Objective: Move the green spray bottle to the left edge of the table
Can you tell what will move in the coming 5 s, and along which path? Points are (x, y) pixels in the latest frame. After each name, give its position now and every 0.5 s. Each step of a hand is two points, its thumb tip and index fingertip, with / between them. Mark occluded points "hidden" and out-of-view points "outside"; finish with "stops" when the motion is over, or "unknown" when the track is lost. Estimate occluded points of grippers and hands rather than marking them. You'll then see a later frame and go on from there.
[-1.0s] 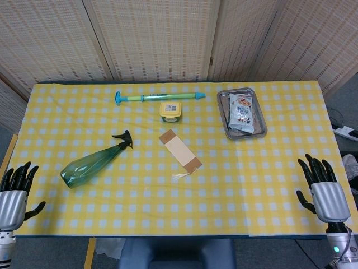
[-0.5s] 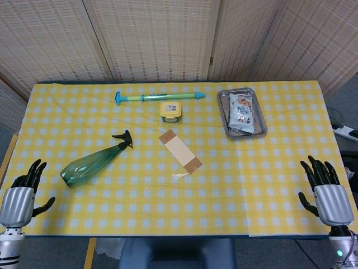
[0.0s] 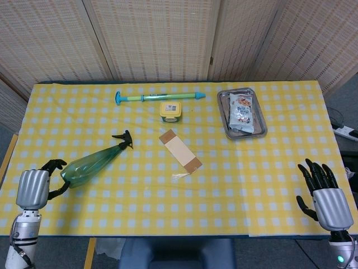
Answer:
green spray bottle: (94, 163) (94, 163) (94, 163) (94, 163) (94, 163) (93, 163) (94, 163) (94, 154) (81, 143) (63, 152) (65, 163)
left robot hand: (69, 182)/(67, 164) (95, 161)/(93, 140) (119, 156)/(117, 134) (122, 154)/(120, 133) (119, 155)/(116, 134) (119, 155)/(116, 134) (118, 151)/(115, 133) (114, 137)/(110, 120) (87, 126)/(77, 113) (60, 136)/(47, 125) (64, 146)/(51, 136)
right robot hand: (298, 196)/(298, 164) (301, 192)/(303, 159) (304, 188)/(306, 156) (307, 185)/(311, 153) (309, 184)/(313, 152) (311, 184)/(315, 151) (311, 184)/(316, 151) (309, 186)/(313, 154) (306, 189)/(310, 156) (302, 192)/(304, 159) (300, 193)/(301, 161)

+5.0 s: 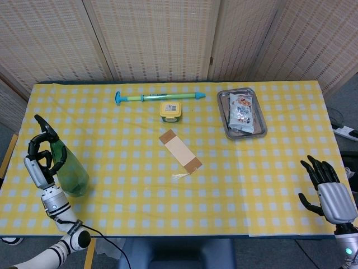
green spray bottle: (65, 163) (73, 169) (77, 173) (78, 179) (78, 183) (77, 187) (74, 191) (71, 192) (69, 190) stops
left robot hand: (64, 146)/(51, 136) (72, 154)/(60, 144) (77, 160)/(65, 149) (78, 165)/(68, 155) (78, 173)/(68, 162) (76, 182)/(63, 170) (72, 191)/(61, 180) (71, 194)/(60, 180) (65, 193)/(58, 173) (45, 198)/(46, 172) (22, 207)/(20, 172)
right robot hand: (300, 193)/(301, 161) (298, 194)/(299, 161) (296, 195)/(297, 163) (296, 196)/(297, 164) (296, 197)/(296, 165) (295, 198)/(295, 165) (293, 199)/(292, 167) stops

